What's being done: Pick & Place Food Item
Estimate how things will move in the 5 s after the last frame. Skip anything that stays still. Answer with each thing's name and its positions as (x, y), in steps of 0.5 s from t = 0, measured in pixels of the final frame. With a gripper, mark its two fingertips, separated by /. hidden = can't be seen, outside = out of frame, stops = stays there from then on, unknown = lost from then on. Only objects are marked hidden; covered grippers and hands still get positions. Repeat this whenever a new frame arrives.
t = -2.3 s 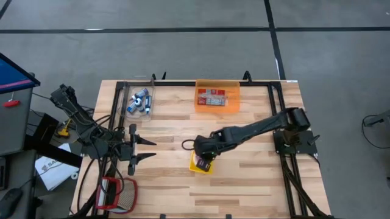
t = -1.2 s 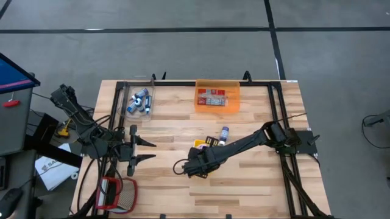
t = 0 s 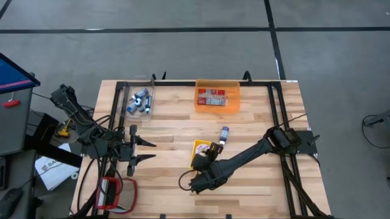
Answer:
small purple bottle with white cap: (224, 137) (224, 137) (224, 137) (224, 137) (224, 138) (224, 138) (224, 138) (222, 133) (204, 121) (185, 109) (171, 105)
robot's left gripper: (157, 147)/(156, 155) (157, 147)/(156, 155) (157, 147)/(156, 155) (157, 147)/(156, 156) (157, 149)/(156, 157) (157, 149)/(156, 157) (157, 150)/(156, 159) (157, 150)/(156, 159) (157, 149)/(156, 158) (157, 141)/(157, 149) (164, 115)/(170, 124)
robot's right gripper: (202, 158)/(205, 151) (204, 162)/(208, 154) (202, 162)/(206, 153) (215, 144)/(221, 136) (222, 134)/(229, 129) (223, 134)/(231, 132) (222, 138)/(229, 136) (223, 136)/(230, 133) (213, 122)/(217, 120) (185, 107)/(187, 105) (167, 107)/(167, 105)

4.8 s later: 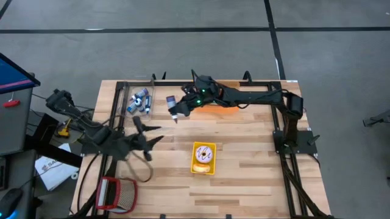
small purple bottle with white cap: (172, 108) (170, 104) (168, 104) (165, 103) (163, 102) hidden hidden hidden hidden (139, 92) (139, 92)
robot's left gripper: (162, 126)/(164, 135) (162, 112)/(170, 121) (168, 107)/(175, 114) (172, 107)/(176, 112) (166, 108)/(169, 111) (147, 93)/(151, 96) (138, 86)/(142, 88) (131, 94)/(135, 96) (126, 97)/(131, 100) (130, 94)/(137, 99) (147, 115)/(146, 124)
robot's right gripper: (170, 109)/(171, 108) (167, 107)/(167, 104) (166, 108)/(166, 105) (166, 109)/(166, 105) (168, 105)/(167, 99) (179, 121)/(179, 112) (187, 130)/(189, 121) (188, 131)/(190, 123) (187, 131)/(190, 123) (188, 131)/(190, 123) (196, 136)/(199, 127)

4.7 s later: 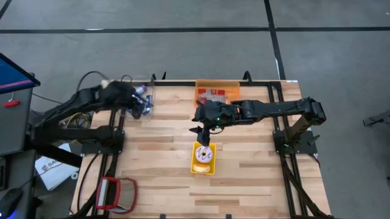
robot's left gripper: (138, 98)/(144, 103) (132, 124)/(128, 134) (145, 134)/(143, 144) (152, 136)/(150, 144) (153, 131)/(152, 139) (152, 126)/(151, 135) (151, 123)/(151, 131) (152, 124)/(153, 132) (156, 128)/(156, 136) stops
robot's right gripper: (189, 130)/(192, 122) (202, 141)/(204, 131) (222, 146)/(223, 137) (225, 151)/(224, 142) (228, 145)/(227, 137) (238, 139)/(236, 131) (245, 133)/(244, 126) (244, 135)/(243, 129) (244, 133)/(243, 129) stops

